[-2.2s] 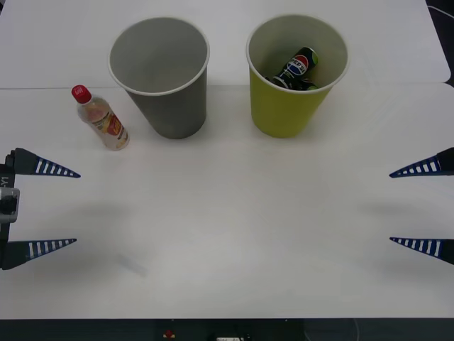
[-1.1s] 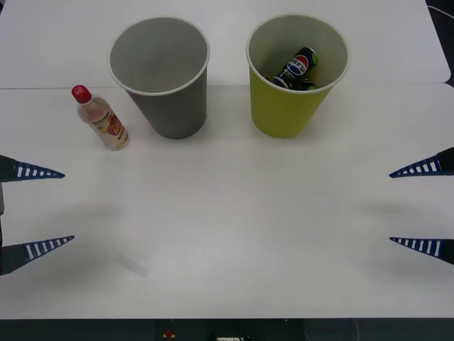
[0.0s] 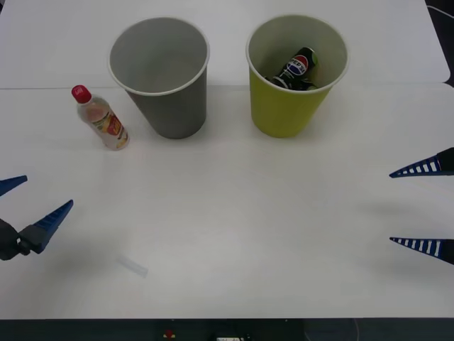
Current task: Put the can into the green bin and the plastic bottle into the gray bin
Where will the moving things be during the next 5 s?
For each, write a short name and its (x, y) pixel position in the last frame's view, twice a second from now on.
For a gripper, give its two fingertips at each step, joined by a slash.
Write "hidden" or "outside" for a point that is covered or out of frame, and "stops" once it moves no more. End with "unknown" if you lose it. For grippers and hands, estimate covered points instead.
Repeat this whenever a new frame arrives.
plastic bottle with red cap: (102, 120) (102, 120) (102, 120) (102, 120) (102, 120) (102, 120) (102, 120) (101, 119) (95, 118) (84, 122) (64, 124)
robot's left gripper: (67, 205)/(25, 181) (85, 189)/(46, 184) (94, 178)/(57, 178) (105, 164)/(71, 162) (110, 152)/(74, 148) (117, 134)/(81, 130) (123, 118)/(88, 114) (122, 115)/(91, 112) (111, 115)/(102, 114) (99, 123)/(90, 122) (82, 129)/(73, 127)

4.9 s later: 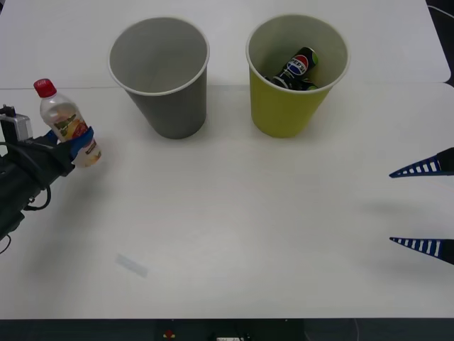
plastic bottle with red cap: (70, 126) (49, 119) (46, 93) (44, 67) (59, 33) (109, 16) (140, 18) (154, 49) (166, 84) (170, 94) (170, 94)
robot's left gripper: (85, 128)/(76, 126) (68, 125)/(59, 124) (61, 107)/(52, 106) (54, 81)/(44, 77) (73, 39)/(64, 35) (121, 14)/(112, 10) (154, 15)/(145, 12) (177, 23)/(142, 9) (158, 27)/(125, 9) (119, 56)/(91, 31) (79, 112)/(59, 75)

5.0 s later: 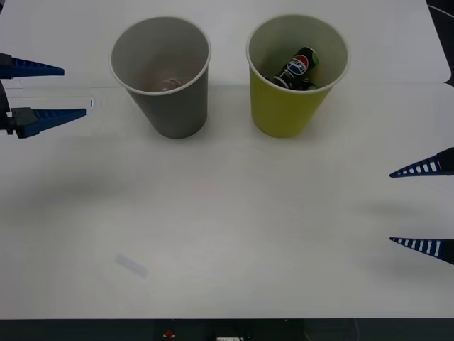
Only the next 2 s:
robot's left gripper: (79, 112)/(59, 75) (41, 175)/(34, 128) (27, 223)/(30, 168) (25, 249)/(33, 189) (26, 253)/(36, 192)

